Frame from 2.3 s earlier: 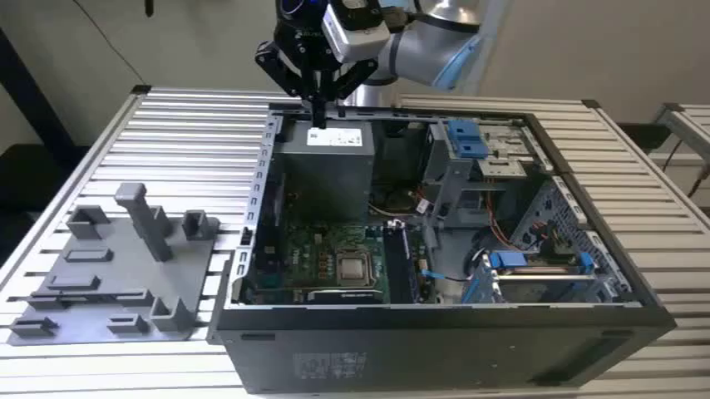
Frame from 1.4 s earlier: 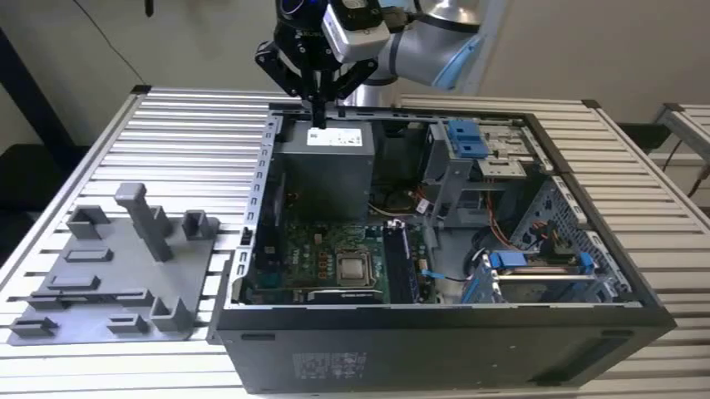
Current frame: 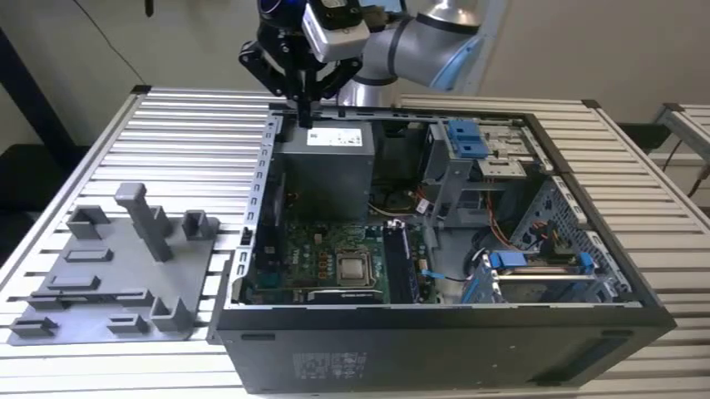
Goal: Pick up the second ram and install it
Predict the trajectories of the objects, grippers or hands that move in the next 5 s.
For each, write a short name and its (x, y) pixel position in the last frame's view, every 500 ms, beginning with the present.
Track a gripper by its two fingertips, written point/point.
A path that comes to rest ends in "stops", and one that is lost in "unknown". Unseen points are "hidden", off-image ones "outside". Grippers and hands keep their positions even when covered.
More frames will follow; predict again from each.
gripper: (306, 123)/(306, 123) (297, 123)/(297, 123) (290, 123)/(289, 123) (279, 123)/(278, 123) (269, 123)/(269, 123) (261, 123)/(260, 123) (251, 123)/(250, 123) (236, 123)/(236, 123) (222, 123)/(222, 123) (208, 123)/(208, 123) (196, 123)/(195, 123)

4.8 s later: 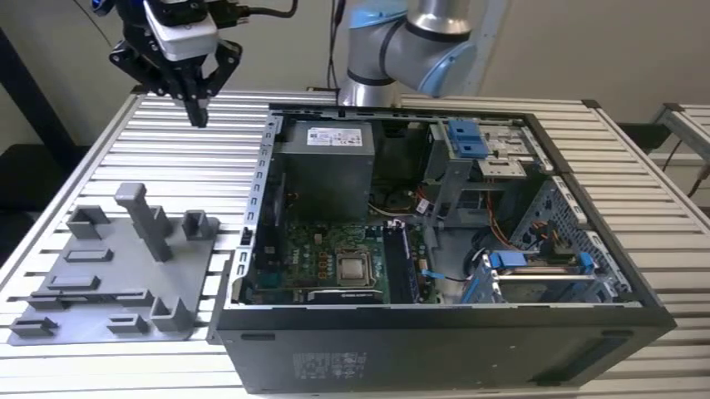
gripper: (201, 123)/(200, 123) (188, 123)/(188, 123) (176, 123)/(175, 123) (161, 122)/(161, 122) (147, 122)/(146, 122) (134, 122)/(134, 122) (122, 122)/(121, 122) (110, 122)/(110, 122) (99, 122)/(99, 122) (89, 122)/(88, 122) (80, 123)/(80, 123)

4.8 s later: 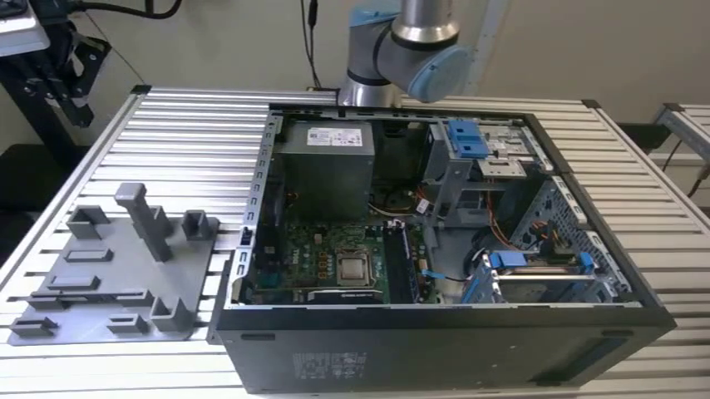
gripper: (83, 123)/(83, 123) (76, 123)/(76, 123) (75, 123)/(75, 123) (68, 125)/(68, 125) (63, 131)/(62, 131) (56, 139)/(56, 139) (48, 148)/(48, 148) (40, 157)/(39, 158) (32, 166)/(31, 166) (25, 173)/(24, 173) (19, 180)/(18, 180)

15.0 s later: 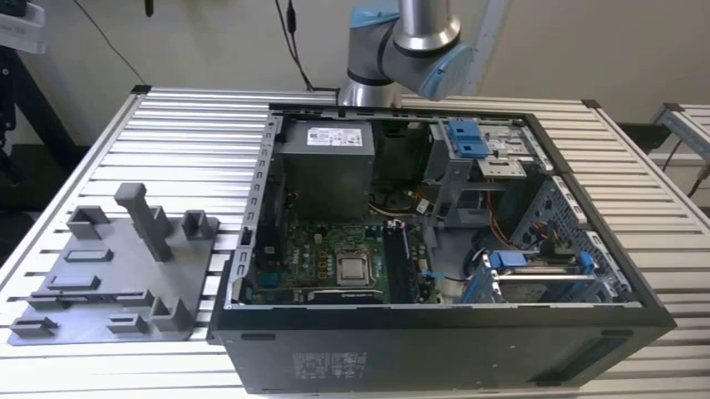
gripper: (11, 183)/(11, 184) (11, 184)/(10, 185) (10, 186)/(10, 186) (10, 190)/(10, 190) (9, 192)/(9, 192) (9, 192)/(9, 193) (13, 187)/(5, 198) (17, 180)/outside (20, 174)/outside stops

